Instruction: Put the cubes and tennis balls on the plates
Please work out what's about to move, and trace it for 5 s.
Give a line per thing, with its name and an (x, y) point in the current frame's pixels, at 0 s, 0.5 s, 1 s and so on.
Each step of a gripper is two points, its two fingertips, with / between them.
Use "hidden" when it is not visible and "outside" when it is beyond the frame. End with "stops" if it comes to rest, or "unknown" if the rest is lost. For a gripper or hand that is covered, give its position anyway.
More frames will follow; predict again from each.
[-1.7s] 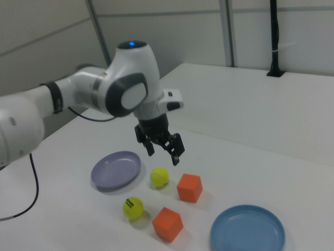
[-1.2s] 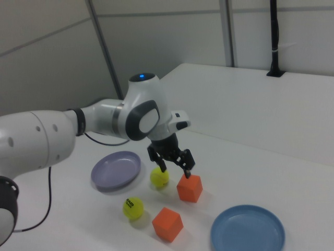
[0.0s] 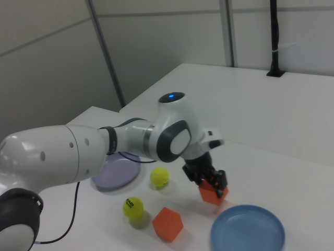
orange cube: (213, 191) (227, 207) (238, 220) stops
orange cube: (168, 224) (168, 224) (168, 224) (168, 224) (168, 224) (176, 217) (187, 208) (211, 209) (251, 227) (253, 231) (255, 235)
gripper: (219, 196)/(204, 191) (246, 218)/(228, 211) (249, 223)/(226, 213) (221, 210)/(194, 201) (178, 215)/(155, 206) (177, 228)/(155, 219) (175, 223)/(159, 216) (223, 213)/(203, 207) (261, 229)/(241, 221) (260, 220)/(240, 212) (269, 233)/(249, 223)

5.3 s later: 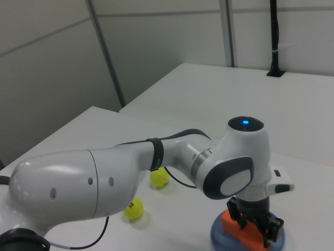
yellow tennis ball: (160, 177) (160, 177) (160, 177) (160, 177) (158, 177) (141, 171) (120, 162) (119, 165) (124, 170) (127, 171) (128, 170)
gripper: (266, 244)/(245, 233) (264, 215)/(235, 200) (185, 171)/(164, 163) (165, 178)/(146, 171) (167, 185)/(150, 178) (163, 175)/(150, 171) (126, 166)/(114, 164) (124, 170)/(110, 170) (123, 154)/(105, 151) (133, 179)/(115, 172) (139, 203)/(121, 197)

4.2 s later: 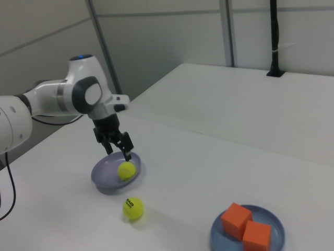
yellow tennis ball with black lettering: (133, 208) (133, 208) (134, 209) (128, 198) (112, 170) (112, 167) (111, 167) (108, 170) (106, 173) stops
gripper: (128, 159)/(111, 153) (132, 191)/(114, 184) (145, 208)/(127, 202) (143, 208)/(130, 204) (116, 169)/(102, 168) (119, 167)/(107, 167) (119, 160)/(103, 159) (117, 150)/(103, 145) (131, 163)/(114, 154) (141, 150)/(121, 141) (143, 144)/(122, 136)

